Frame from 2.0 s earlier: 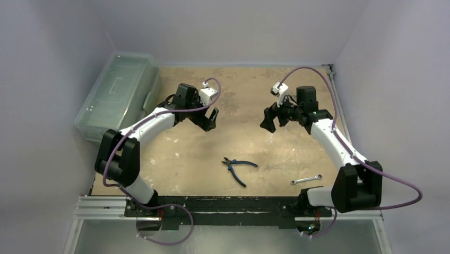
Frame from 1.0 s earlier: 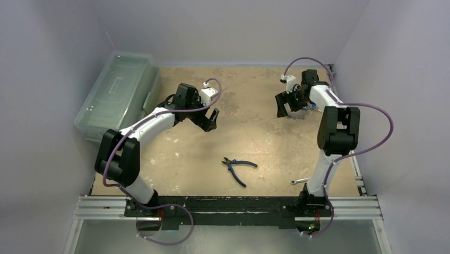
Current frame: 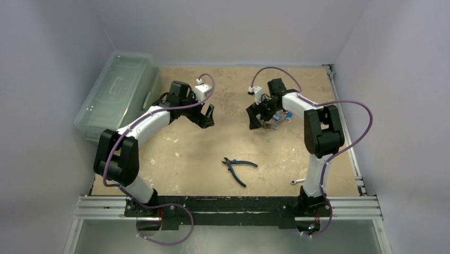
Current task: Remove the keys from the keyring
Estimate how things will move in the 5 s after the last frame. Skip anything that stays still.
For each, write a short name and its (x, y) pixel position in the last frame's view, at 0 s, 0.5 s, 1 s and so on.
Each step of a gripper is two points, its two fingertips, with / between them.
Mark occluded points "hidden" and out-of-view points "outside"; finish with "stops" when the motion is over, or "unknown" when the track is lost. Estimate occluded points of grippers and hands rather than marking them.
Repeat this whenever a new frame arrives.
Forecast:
large flat metal keyring disc: (273, 121) (258, 127) (243, 133) (243, 133) (243, 133) (243, 133) (241, 131) (237, 124) (235, 121) (234, 120) (230, 121)
key with blue tag: (288, 116) (276, 122) (263, 128) (263, 128) (263, 128) (263, 128) (257, 129) (244, 130) (239, 138) stops
key with red tag: (285, 112) (272, 116) (259, 121) (259, 121) (259, 121) (259, 121) (257, 125) (255, 133) (249, 135) (247, 135) (245, 133)
robot's left gripper: (201, 113)/(214, 123) (198, 114)/(210, 119) (203, 118)/(213, 122) (203, 119)/(213, 123) (204, 119)/(214, 123) (204, 120)/(214, 124) (204, 123)/(214, 126) (207, 122)/(216, 124) (214, 118)/(221, 121) (224, 114)/(227, 120) (228, 120)/(228, 120)
robot's right gripper: (250, 128)/(260, 119) (248, 117)/(257, 107) (253, 119)/(261, 112) (247, 113)/(251, 104) (245, 121)/(245, 111) (248, 126)/(248, 119) (250, 124)/(250, 124) (246, 113)/(246, 112) stops

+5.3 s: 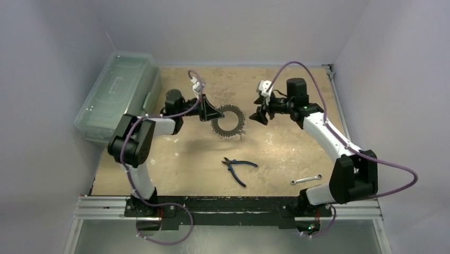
large flat metal keyring disc: (228, 121) (228, 120) (227, 125) (229, 127) (230, 114) (235, 100) (242, 88) (241, 91) (238, 98) (236, 104) (236, 112)
key with blue tag: (241, 135) (236, 131) (235, 138) (234, 142) (230, 136) (231, 124) (235, 112) (234, 115) (232, 120) (232, 126) (224, 133)
key with red tag: (243, 133) (243, 129) (243, 136) (242, 145) (234, 133) (237, 123) (246, 119) (245, 120) (241, 125) (236, 130) (229, 137)
robot's left gripper: (225, 115)/(225, 115) (226, 115)/(226, 116) (231, 125)/(231, 126) (234, 124)/(234, 125) (234, 104)/(235, 113) (201, 71)/(209, 82) (224, 92)/(227, 104) (231, 94)/(230, 101) (230, 98)/(230, 100) (232, 99)/(232, 101) (236, 107)/(236, 109)
robot's right gripper: (249, 117)/(254, 103) (251, 123)/(256, 105) (240, 133)/(241, 117) (238, 134)/(238, 129) (235, 126)/(235, 125) (243, 103)/(243, 102) (247, 97)/(247, 96) (243, 100)/(243, 99) (243, 111)/(242, 101) (242, 117)/(241, 107) (242, 121)/(241, 111)

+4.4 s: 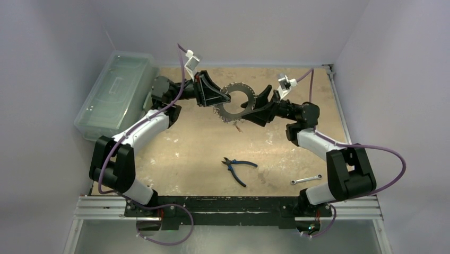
large flat metal keyring disc: (236, 102) (236, 110) (235, 118) (234, 122) (235, 119) (239, 106) (242, 95) (243, 88) stops
key with blue tag: (235, 123) (226, 131) (219, 137) (218, 136) (214, 130) (216, 115) (221, 104) (224, 97) stops
key with red tag: (238, 128) (231, 135) (226, 140) (223, 139) (219, 137) (219, 124) (221, 112) (225, 105) stops
robot's left gripper: (231, 97)/(230, 99) (236, 105)/(236, 107) (234, 113)/(234, 115) (234, 120)/(234, 122) (229, 102)/(232, 114) (202, 92)/(209, 105) (222, 112)/(226, 123) (227, 106)/(230, 113) (230, 109)/(232, 114) stops
robot's right gripper: (242, 115)/(241, 105) (242, 121)/(241, 112) (249, 117)/(250, 105) (242, 128)/(241, 118) (241, 128)/(241, 128) (247, 101)/(247, 101) (248, 93)/(248, 93) stops

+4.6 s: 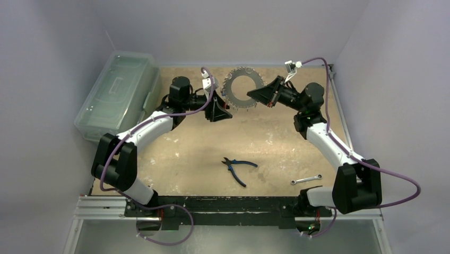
large flat metal keyring disc: (243, 88) (243, 91) (243, 95) (243, 98) (240, 108) (220, 121) (211, 141) (220, 148) (214, 149) (230, 150) (228, 146)
key with blue tag: (223, 94) (223, 99) (223, 104) (223, 109) (221, 116) (201, 120) (195, 132) (221, 143) (218, 165) (213, 157) (226, 161)
key with red tag: (226, 106) (224, 108) (222, 110) (220, 112) (218, 115) hidden hidden hidden (218, 136) stops
robot's left gripper: (231, 108)/(232, 115) (232, 107)/(233, 111) (229, 115)/(229, 116) (223, 118)/(223, 118) (220, 118)/(220, 119) (217, 118)/(217, 118) (210, 125)/(209, 126) (211, 128)/(211, 129) (220, 127)/(220, 127) stops
robot's right gripper: (248, 92)/(248, 92) (248, 92)/(248, 92) (248, 94)/(248, 94) (248, 101)/(248, 101) (247, 111)/(251, 109) (247, 121)/(254, 112) (251, 128)/(255, 115) (251, 121)/(254, 109) (244, 120)/(246, 109) (232, 133)/(232, 123) (234, 132)/(234, 125)

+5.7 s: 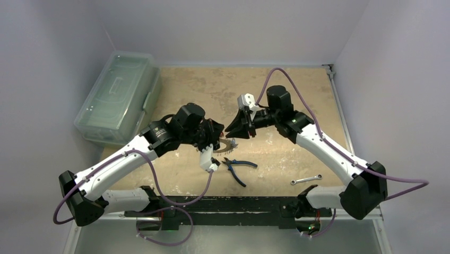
large flat metal keyring disc: (222, 145) (220, 154) (221, 153) (223, 152) (222, 151) (227, 153) (221, 152) (223, 151) (226, 150) (226, 149) (225, 144)
key with blue tag: (233, 142) (215, 162) (223, 158) (231, 154) (234, 153) (238, 161) (228, 163) (235, 159) (238, 157) stops
robot's right gripper: (225, 136)/(225, 131) (225, 141)/(224, 135) (224, 142)/(223, 135) (226, 147)/(224, 135) (225, 143)/(224, 133) (224, 140)/(222, 133) (223, 138)/(223, 137) (224, 135)/(224, 135) (224, 134)/(224, 134) stops

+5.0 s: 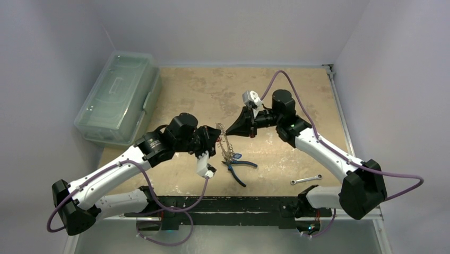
key with blue tag: (237, 156) (214, 167) (214, 164) (221, 165) (233, 158) (238, 154) (237, 154) (238, 155) (235, 159) stops
robot's right gripper: (226, 132)/(226, 132) (229, 140)/(228, 134) (226, 141)/(224, 135) (223, 142)/(221, 136) (221, 142)/(220, 137) (221, 141)/(221, 140) (221, 138)/(221, 138) (223, 136)/(223, 135) (223, 134)/(223, 134) (223, 133)/(223, 133) (223, 130)/(223, 130)

